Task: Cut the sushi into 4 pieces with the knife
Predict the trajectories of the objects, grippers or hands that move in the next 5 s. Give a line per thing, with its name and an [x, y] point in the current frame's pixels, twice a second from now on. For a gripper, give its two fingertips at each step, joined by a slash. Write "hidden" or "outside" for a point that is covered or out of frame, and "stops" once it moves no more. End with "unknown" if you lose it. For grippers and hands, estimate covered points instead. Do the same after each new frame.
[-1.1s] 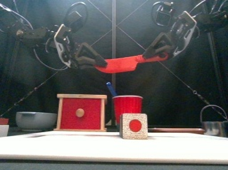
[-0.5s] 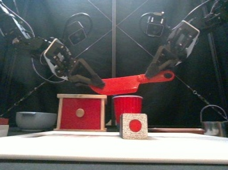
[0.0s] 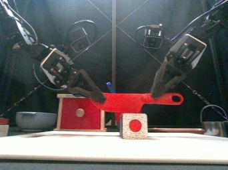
red plastic knife: [132, 102] [133, 105] [134, 105] [135, 104] [134, 101] [136, 104] [135, 104] [135, 116] [136, 123] [136, 119] [136, 96]
robot's left gripper: [93, 89]/[91, 88] [92, 96]/[90, 95] [90, 99]/[89, 97] [90, 95]/[89, 93] [90, 89]/[88, 87] [89, 100]/[86, 98] [90, 101]/[88, 100] [91, 106]/[89, 105] [93, 113]/[92, 112] [95, 112]/[94, 111] [94, 82]/[92, 80]
robot's right gripper: [157, 88]/[156, 88] [158, 92]/[157, 92] [159, 91]/[158, 92] [158, 90]/[158, 91] [159, 86]/[158, 87] [160, 91]/[159, 91] [159, 91]/[158, 92] [159, 99]/[158, 99] [160, 108]/[160, 108] [157, 107]/[157, 107] [160, 81]/[159, 81]

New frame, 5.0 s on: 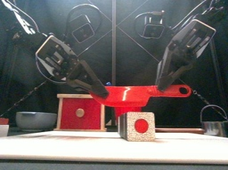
red plastic knife: [136, 95] [137, 102] [138, 114] [140, 124] [141, 123] [139, 115] [140, 96] [141, 97] [142, 99] [144, 118] [146, 124]
robot's left gripper: [94, 82]/[92, 79] [90, 89]/[88, 87] [89, 94]/[85, 92] [86, 121]/[83, 121] [94, 117]/[92, 117] [96, 103]/[94, 102] [93, 81]/[90, 78] [91, 86]/[87, 84] [89, 86]/[85, 83] [87, 99]/[82, 97] [87, 118]/[83, 117]
robot's right gripper: [160, 80]/[160, 81] [161, 88]/[161, 88] [162, 91]/[162, 91] [167, 109]/[166, 110] [164, 108]/[164, 108] [161, 95]/[160, 95] [165, 79]/[164, 79] [168, 84]/[168, 85] [170, 86]/[169, 87] [173, 99]/[172, 100] [175, 106]/[174, 106]

